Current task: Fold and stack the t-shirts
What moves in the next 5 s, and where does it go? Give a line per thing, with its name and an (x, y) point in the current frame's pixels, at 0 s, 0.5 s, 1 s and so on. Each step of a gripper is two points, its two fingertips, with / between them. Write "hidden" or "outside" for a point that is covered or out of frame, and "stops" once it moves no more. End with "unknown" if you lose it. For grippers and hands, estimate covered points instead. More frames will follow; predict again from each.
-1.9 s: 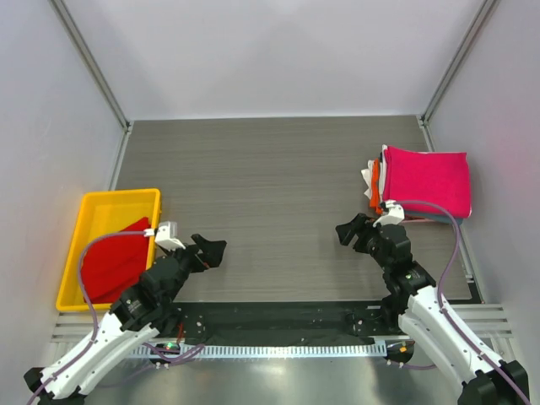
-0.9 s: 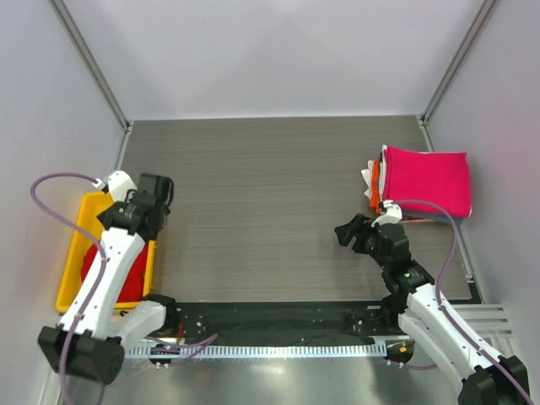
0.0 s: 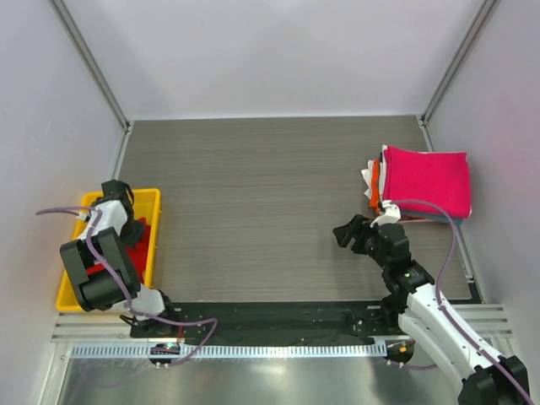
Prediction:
red t-shirt: (116, 265) (139, 224) (171, 195) (216, 204) (259, 222) (272, 227) stops
robot's left gripper: (134, 248)/(138, 242) (104, 187)/(104, 187) (175, 170)/(175, 170) (265, 111)/(266, 109) (207, 239)/(220, 220) (212, 251)/(231, 235) (206, 229)/(233, 220) (194, 239)/(222, 233) (204, 235)/(222, 232) (220, 231)/(220, 231) (220, 233)/(220, 233)
robot's right gripper: (334, 230)/(352, 233) (334, 230)/(351, 233) (334, 230)/(351, 233) (334, 230)/(351, 233) (335, 229)/(353, 232) (334, 226)/(357, 230) (342, 223)/(365, 232) (336, 229)/(358, 235) (328, 223)/(348, 228) (320, 205)/(341, 210) (280, 193)/(297, 192)

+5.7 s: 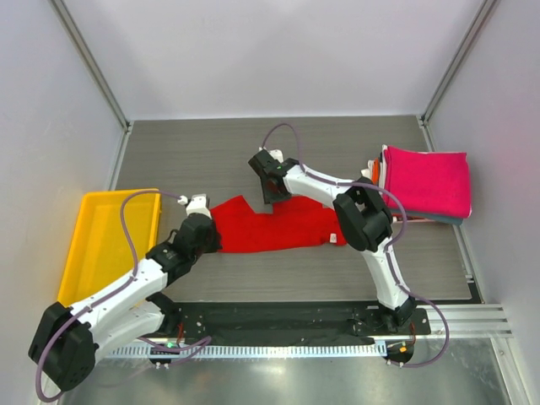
red t-shirt: (272, 227) (273, 228) (274, 230) (276, 232) (275, 221) (254, 186) (265, 214) (265, 216) (265, 216) (262, 206) (265, 163)
robot's left gripper: (220, 235)/(220, 235) (225, 224)/(226, 224) (224, 205)/(245, 201) (221, 215)/(245, 213) (231, 212)/(231, 212) (193, 141)/(193, 141) (190, 218)/(208, 205) (227, 199)/(247, 194) (233, 206)/(239, 205) (226, 162)/(226, 162) (183, 113)/(183, 113)
robot's right gripper: (271, 202)/(281, 200) (292, 202)/(292, 202) (316, 227)/(316, 227) (324, 249)/(324, 249) (327, 249)/(328, 249) (346, 188)/(346, 188) (337, 248)/(337, 248) (328, 252)/(328, 252) (326, 249)/(326, 249) (328, 212)/(329, 212) (357, 132)/(357, 132)

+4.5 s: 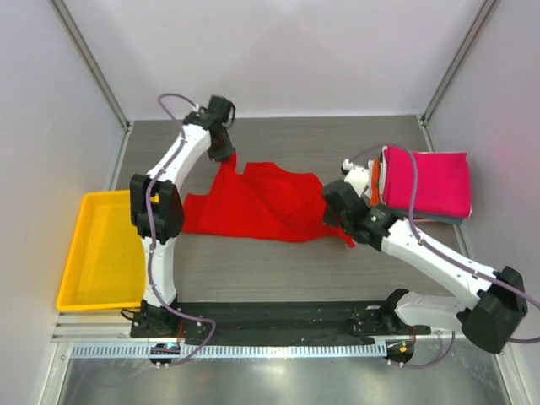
red t-shirt: (262, 206) (265, 163) (269, 199) (270, 206) (271, 212) stops
robot's left gripper: (226, 162)/(226, 162) (183, 113)/(183, 113) (183, 222)/(193, 204) (182, 217)/(195, 200) (194, 223)/(209, 210) (187, 224)/(202, 211) (187, 229)/(202, 216) (187, 230)/(202, 217) (196, 215)/(211, 206) (207, 216)/(223, 211) (202, 213)/(205, 212)
robot's right gripper: (328, 212)/(329, 212) (356, 132)/(357, 132) (311, 257)/(328, 257) (323, 242)/(341, 246) (317, 243)/(331, 246) (317, 243)/(328, 246) (327, 250)/(332, 251) (341, 249)/(341, 249) (347, 256)/(347, 256) stops

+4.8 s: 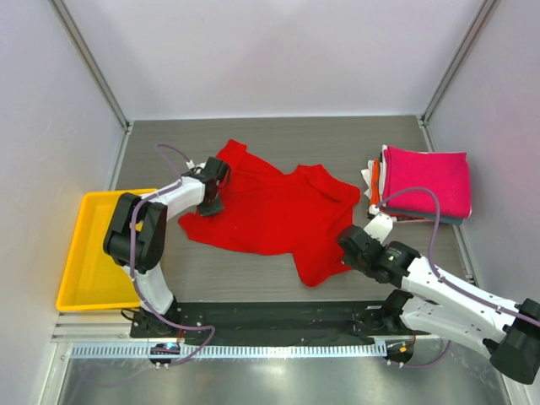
red t-shirt: (273, 214) (270, 214) (268, 211) (269, 204) (268, 200) (268, 200) (268, 200) (267, 199) stops
robot's left gripper: (208, 215)/(211, 214) (198, 208)/(199, 207) (197, 211)/(205, 207) (207, 216)/(217, 213) (214, 214)/(227, 213) (219, 216)/(226, 216) (219, 217)/(231, 216) (222, 216)/(222, 216) (193, 212)/(193, 212) (171, 211)/(173, 208) (170, 216)/(178, 206)
robot's right gripper: (347, 255)/(347, 255) (339, 249)/(339, 249) (298, 228)/(298, 228) (313, 213)/(313, 213) (304, 201)/(304, 201) stops

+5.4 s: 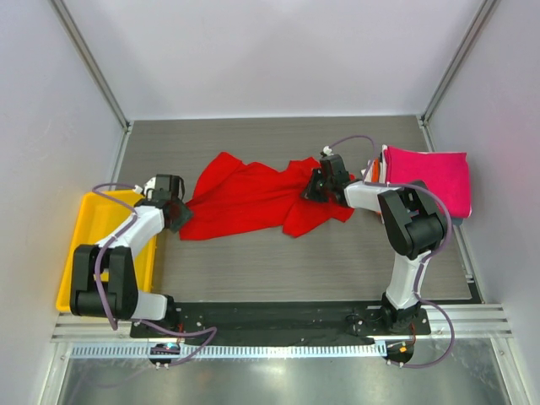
robot's left gripper: (182, 225)/(189, 218) (178, 224)/(184, 218) (181, 218)/(182, 218) (180, 213)/(180, 213) (185, 227)/(185, 227) (182, 237)/(190, 231) (183, 248)/(188, 244) (185, 246)/(190, 240) (186, 244)/(186, 244) (185, 242)/(185, 242) (180, 216)/(180, 216)
robot's right gripper: (303, 197)/(303, 197) (303, 197)/(303, 197) (303, 197)/(303, 197) (311, 205)/(311, 205) (312, 206)/(312, 206) (311, 205)/(311, 205) (311, 205)/(311, 205) (311, 205)/(311, 205) (311, 205)/(311, 205) (336, 211)/(336, 211) (368, 177)/(368, 177)

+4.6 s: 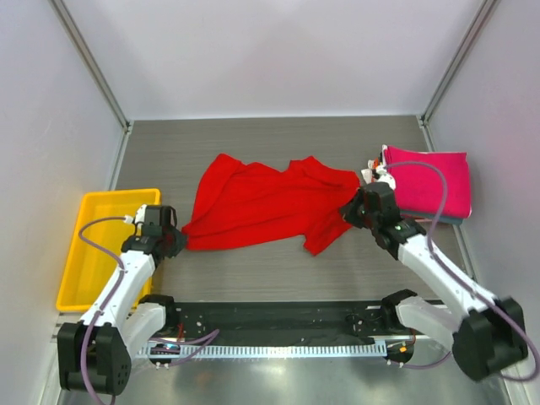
red t-shirt: (267, 206) (265, 194) (330, 174) (293, 220) (255, 210) (269, 125) (265, 167) (264, 183) (264, 184) (262, 208) (259, 233)
robot's left gripper: (185, 242)/(185, 242) (178, 205)/(178, 205) (136, 131)/(136, 131) (128, 132)/(128, 132) (150, 99)/(150, 99) (127, 61)/(127, 61) (184, 188)/(184, 188) (189, 231)/(189, 231) (182, 223)/(182, 223) (146, 155)/(146, 155) (108, 139)/(108, 139)
robot's right gripper: (341, 210)/(341, 210) (373, 164)/(373, 164) (509, 126)/(509, 126) (531, 141)/(531, 141) (360, 73)/(360, 73) (395, 38)/(395, 38) (358, 203)/(358, 203) (357, 238)/(357, 238) (354, 235)/(354, 235) (402, 146)/(402, 146) outside

